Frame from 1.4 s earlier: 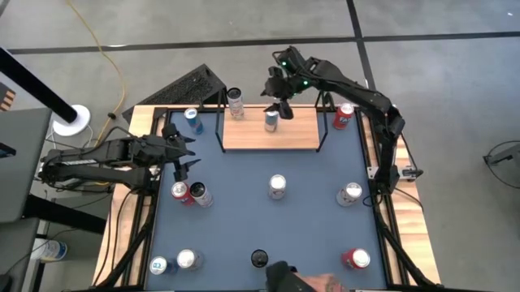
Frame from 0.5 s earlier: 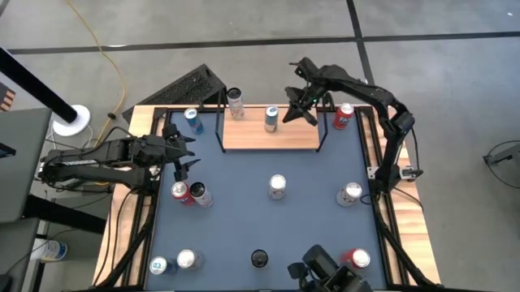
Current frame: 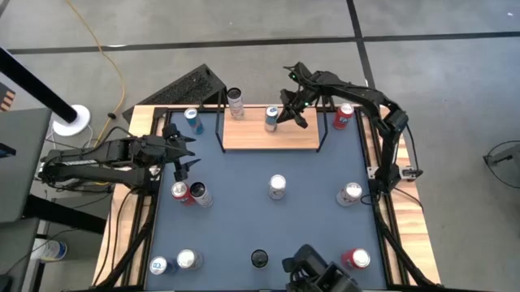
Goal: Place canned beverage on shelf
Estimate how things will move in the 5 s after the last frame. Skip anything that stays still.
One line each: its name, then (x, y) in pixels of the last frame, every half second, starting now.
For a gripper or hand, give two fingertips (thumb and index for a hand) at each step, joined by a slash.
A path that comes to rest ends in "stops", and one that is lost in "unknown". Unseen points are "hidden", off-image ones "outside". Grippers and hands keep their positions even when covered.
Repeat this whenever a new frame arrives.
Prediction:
slim blue and silver can: (271, 118) (270, 116) (268, 114) (266, 112) (263, 109) (260, 107) stops
robot's right gripper: (276, 122)/(276, 122) (271, 120)/(271, 120) (267, 123)/(267, 123) (266, 116)/(266, 116) (262, 119)/(262, 119) (257, 113)/(257, 113) (256, 111)/(256, 111) (263, 109)/(263, 109) (312, 89)/(312, 89) (347, 86)/(350, 85) (339, 105)/(350, 98)

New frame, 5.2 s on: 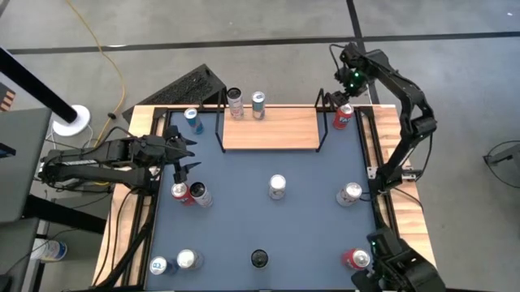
red soda can: (343, 117) (343, 118) (343, 119) (342, 112) (337, 93) (331, 74) (295, 99) (295, 126) stops
operator's hand: outside outside outside outside outside outside (327, 289)/(344, 275) (313, 290)/(329, 284) stops
robot's right gripper: (339, 105)/(350, 98) (338, 112)/(349, 105) (338, 120)/(349, 112) (340, 125)/(349, 117) (338, 112)/(347, 104) (328, 76)/(339, 66) (295, 103)/(300, 90) (295, 128)/(297, 116) (295, 130)/(297, 117) (294, 131)/(296, 115) (292, 121)/(294, 104)

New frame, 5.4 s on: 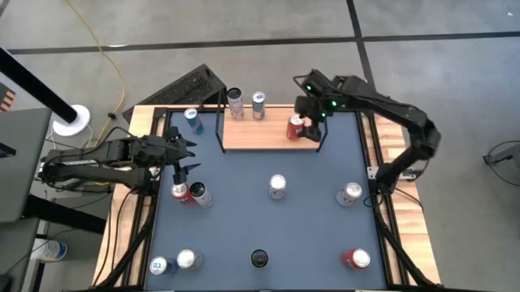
red soda can: (295, 127) (295, 127) (295, 127) (291, 124) (290, 122) (288, 120) (285, 116) (282, 113) (281, 110) stops
robot's right gripper: (297, 135)/(299, 119) (301, 142)/(301, 130) (304, 140)/(304, 139) (298, 131)/(298, 131) (298, 132)/(298, 132) (296, 120)/(296, 120) (293, 120)/(293, 120) (282, 114)/(282, 114) (279, 115)/(279, 115) (278, 110)/(278, 110) (277, 106)/(277, 106)

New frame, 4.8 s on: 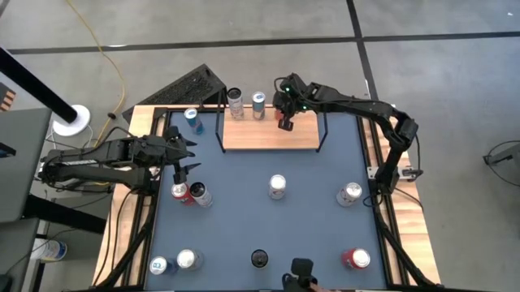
robot's right gripper: (277, 108)/(277, 108) (276, 106)/(276, 106) (273, 111)/(273, 111) (278, 159)/(278, 159) (274, 182)/(272, 171) (313, 191)/(316, 178) (346, 195)/(354, 183) (351, 192)/(362, 183) (349, 194)/(359, 183) stops

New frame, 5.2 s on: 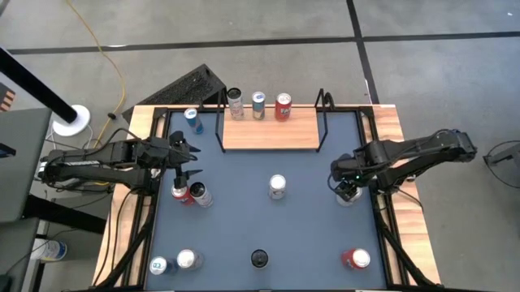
silver soda can: (349, 195) (349, 195) (349, 195) (349, 195) (348, 194) (329, 182) (302, 157) (295, 133) (303, 126) stops
robot's right gripper: (347, 192)/(358, 182) (348, 193)/(359, 182) (346, 197)/(357, 187) (345, 198)/(356, 188) (345, 198)/(356, 188) (330, 189)/(338, 178) (302, 159)/(306, 145) (298, 134)/(301, 122) (305, 127)/(309, 116) stops

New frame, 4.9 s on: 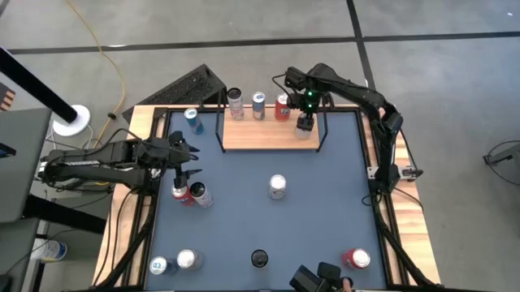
silver soda can: (303, 127) (303, 127) (303, 127) (303, 127) (301, 126) (302, 121) (303, 117) (304, 113) (306, 109) stops
robot's right gripper: (305, 129)/(308, 116) (300, 116)/(304, 102) (298, 142)/(298, 132) (301, 138)/(301, 138) (304, 133)/(304, 133) (303, 125)/(303, 125) (304, 118)/(304, 118) (307, 113)/(307, 113) (308, 111)/(308, 111) (300, 117)/(300, 117) (304, 159)/(304, 159)

